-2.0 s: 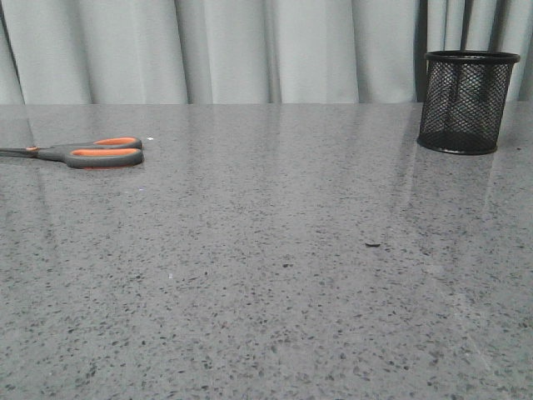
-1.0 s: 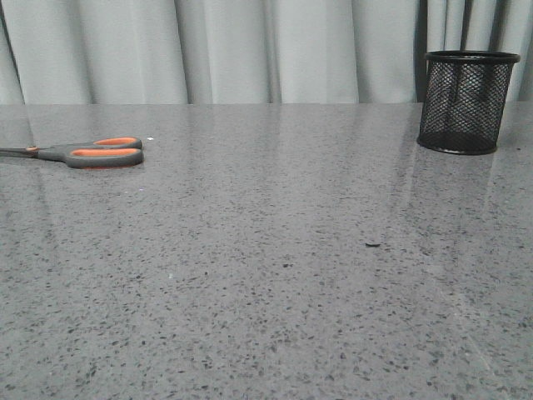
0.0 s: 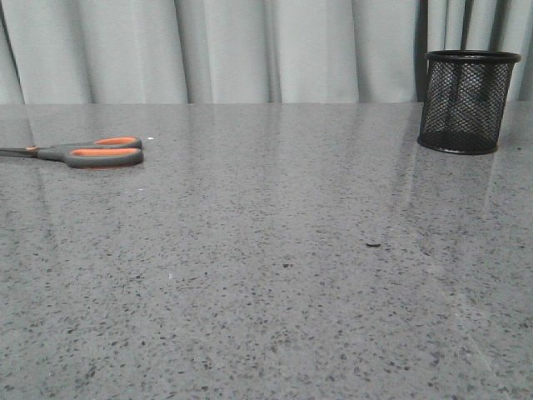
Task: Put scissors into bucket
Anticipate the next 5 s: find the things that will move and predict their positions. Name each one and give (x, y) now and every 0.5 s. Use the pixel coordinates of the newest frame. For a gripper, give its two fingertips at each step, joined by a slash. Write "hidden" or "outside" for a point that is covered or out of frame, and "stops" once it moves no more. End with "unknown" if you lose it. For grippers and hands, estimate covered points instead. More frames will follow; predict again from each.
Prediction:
grey and orange scissors: (73, 153) (73, 153) (73, 153) (73, 153) (73, 153) (73, 153) (73, 153) (73, 153) (73, 153) (78, 151) (76, 132)
robot's left gripper: outside outside outside outside outside outside/(6, 7) (40, 101)/(25, 117) (49, 138)/(33, 153) (57, 142)/(40, 157) (57, 147)/(43, 158) (60, 158)/(53, 164)

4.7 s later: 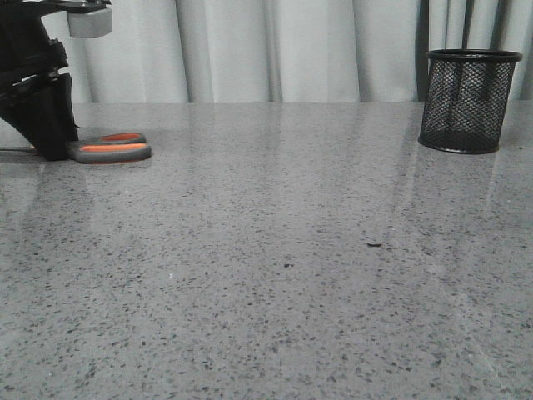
grey and orange scissors: (81, 150) (73, 121) (65, 92) (60, 74) hidden hidden hidden hidden hidden hidden hidden
robot's left gripper: (58, 156)/(48, 164) (61, 157)/(55, 163) (46, 139)/(39, 146) (7, 26)/outside outside outside outside outside outside outside outside

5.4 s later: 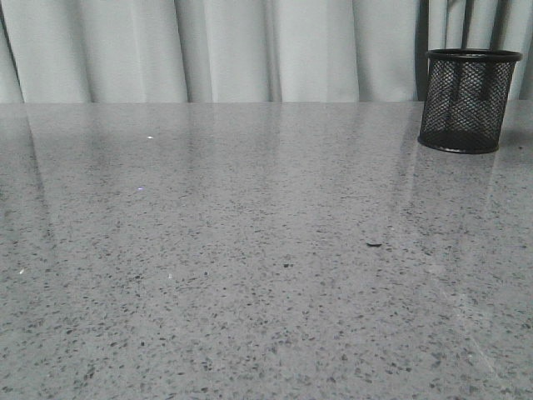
grey and orange scissors: hidden (499, 18) (495, 42) (493, 51) (495, 58) (495, 61) (495, 63) stops

